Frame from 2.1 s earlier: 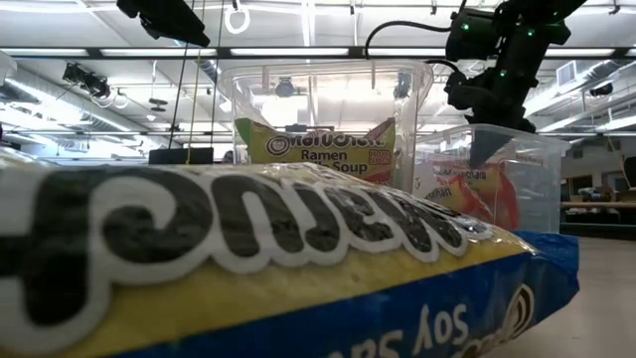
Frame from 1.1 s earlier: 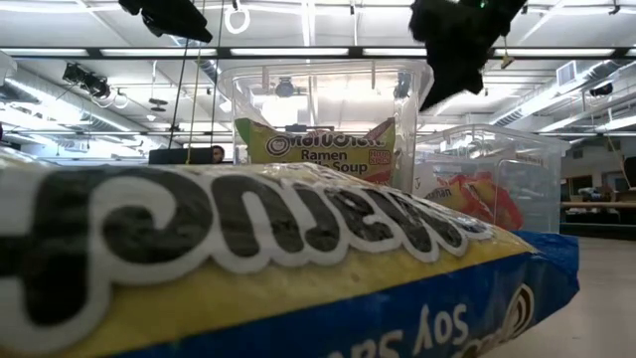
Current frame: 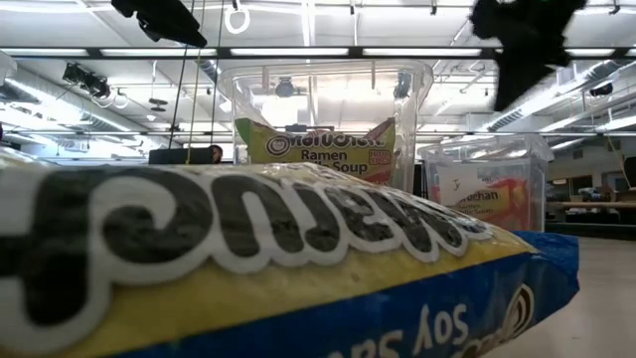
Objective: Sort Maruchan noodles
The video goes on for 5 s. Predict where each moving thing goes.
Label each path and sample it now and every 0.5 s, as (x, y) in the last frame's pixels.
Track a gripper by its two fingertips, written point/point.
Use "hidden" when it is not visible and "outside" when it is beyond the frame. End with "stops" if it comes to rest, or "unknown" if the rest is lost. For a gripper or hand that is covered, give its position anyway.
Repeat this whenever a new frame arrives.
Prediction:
clear bin with paper label: (483, 191) (483, 191) (503, 190) (515, 189) stops
red ramen packet: (481, 211) (481, 211) (508, 210) (524, 209) stops
robot's left gripper: (205, 43)/(199, 30) (194, 46)/(185, 29) (181, 36)/(166, 14) (197, 35)/(186, 20) (215, 29)/(208, 14) (217, 36)/(211, 23) (218, 35)/(211, 25) (220, 36)/(214, 26) (220, 36)/(214, 27) (227, 24)/(222, 14) (231, 16)/(226, 5)
robot's right gripper: (497, 112)/(503, 113) (501, 136)/(504, 134) (571, 144)/(576, 138) (441, 93)/(444, 97) (392, 123)/(391, 121) (408, 188)/(397, 180) (410, 201)/(401, 192) (405, 186)/(400, 178) (411, 229)/(405, 221) (392, 183)/(392, 183) (382, 122)/(382, 122)

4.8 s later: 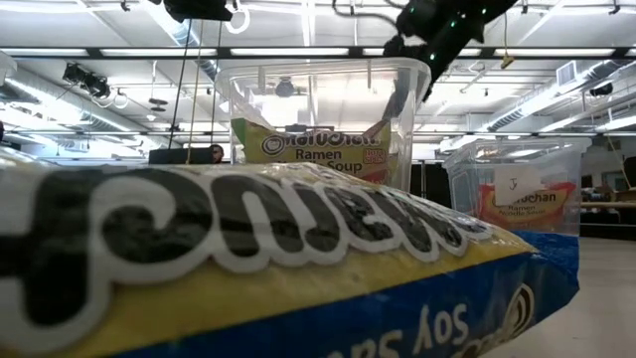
red ramen packet: hidden hidden hidden hidden hidden hidden hidden hidden (409, 191) (449, 114) (507, 159)
robot's left gripper: (231, 16)/(226, 5) (229, 19)/(225, 9) (227, 24)/(221, 14) (230, 20)/(225, 12) (227, 25)/(222, 16) (227, 26)/(222, 17) (226, 26)/(221, 18) (226, 27)/(221, 19) (226, 28)/(220, 19) (195, 83)/(194, 78) (194, 86)/(194, 81)
robot's right gripper: (382, 121)/(382, 121) (388, 171)/(388, 171) (429, 237)/(429, 237) (392, 194)/(392, 194) (367, 200)/(367, 199) (404, 206)/(404, 201) (406, 215)/(401, 210) (408, 235)/(402, 225) (398, 178)/(398, 178) (445, 101)/(445, 101) (497, 143)/(497, 143)

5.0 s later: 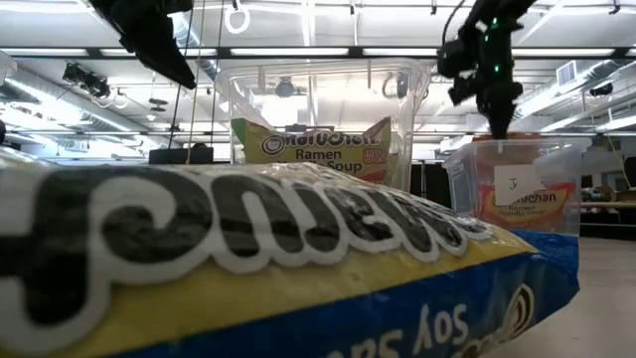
red ramen packet: (507, 159) (511, 189) hidden hidden hidden hidden hidden hidden hidden hidden hidden
clear plastic bin: (2, 99) (2, 99) (2, 99) (2, 99) (2, 99) (2, 99) (7, 108) (11, 112) stops
robot's left gripper: (194, 86)/(194, 81) (188, 91)/(186, 87) (188, 91)/(187, 87) (189, 103)/(195, 103) (170, 152)/(181, 158) (153, 174)/(173, 189) (147, 191)/(166, 209) (148, 195)/(158, 205) (150, 179)/(152, 181) (206, 91)/(208, 91) (265, 32)/(264, 31)
robot's right gripper: (497, 143)/(497, 143) (504, 186)/(504, 186) (498, 168)/(496, 169) (467, 109)/(462, 113) (465, 92)/(455, 96) (493, 144)/(481, 147) (495, 140)/(482, 143) (496, 139)/(483, 143) (486, 138)/(474, 140) (405, 55)/(400, 55) (366, 40)/(363, 34)

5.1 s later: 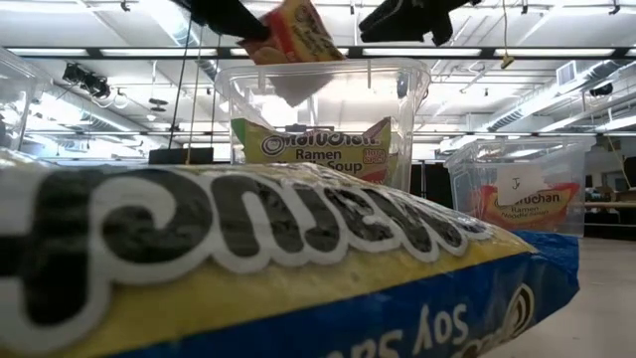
red ramen packet: (528, 209) (528, 209) (528, 209) (528, 209) (528, 209) (528, 209) (528, 209) (528, 209) (522, 208) (518, 206) (540, 200)
red ramen packet: (293, 50) (311, 42) (329, 35) (347, 28) (359, 38) (457, 124) (470, 151) (484, 178) (489, 192) stops
robot's left gripper: (268, 38)/(268, 37) (295, 37)/(295, 37) (308, 19)/(308, 19) (320, 7)/(320, 7) (290, 20)/(293, 22) (228, 55)/(230, 54) (226, 57)/(228, 56) (227, 57)/(228, 56) (220, 65)/(220, 65) (214, 67)/(213, 66) (217, 62)/(215, 60)
robot's right gripper: (362, 39)/(360, 29) (359, 30)/(352, 18) (360, 50)/(353, 38) (358, 46)/(355, 41) (371, 57)/(370, 52) (467, 130)/(467, 123) (522, 145)/(524, 139) (514, 157)/(516, 153) (502, 192)/(501, 185) (503, 202)/(501, 201) (508, 202)/(504, 202)

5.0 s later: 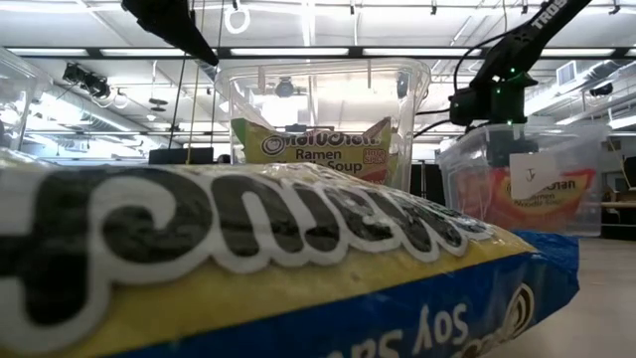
blue soy sauce ramen packet: (248, 273) (248, 273) (248, 273) (248, 273) (248, 273) (248, 273) (248, 273) (248, 273) (248, 273) (260, 265) (273, 254)
blue soy sauce ramen packet: hidden hidden hidden hidden hidden hidden hidden (182, 102) (180, 15) (183, 38) (185, 84)
robot's left gripper: (217, 62)/(215, 60) (216, 65)/(216, 63) (173, 139)/(180, 144) (162, 184)/(174, 197) (160, 211)/(167, 231) (162, 222)/(164, 228) (192, 173)/(192, 173) (189, 70)/(188, 71) outside outside (178, 7)/(165, 15)
robot's right gripper: (508, 201)/(505, 201) (510, 198)/(505, 196) (483, 142)/(476, 137) (450, 105)/(442, 104) (448, 116)/(437, 113) (446, 118)/(436, 115) (446, 117)/(436, 114) (443, 113)/(438, 114) outside outside outside

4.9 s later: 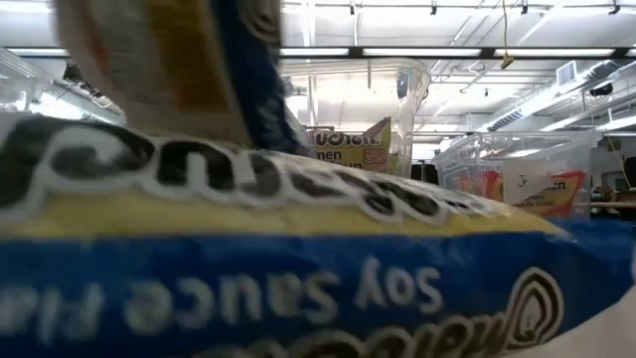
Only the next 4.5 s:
blue soy sauce ramen packet: (273, 255) (268, 247) (270, 249) (285, 255) (300, 255) (305, 255) (314, 259) stops
blue soy sauce ramen packet: (184, 80) (189, 114) (194, 154) (190, 171) hidden hidden hidden hidden hidden (179, 114)
robot's left gripper: (164, 0)/(155, 6) (229, 13)/outside (153, 67)/(207, 1) outside/(87, 181) outside/(68, 123) (48, 211)/(158, 171) (180, 170)/(247, 123) (178, 212)/(247, 169) (187, 226)/(239, 201) (192, 127)/(194, 125)

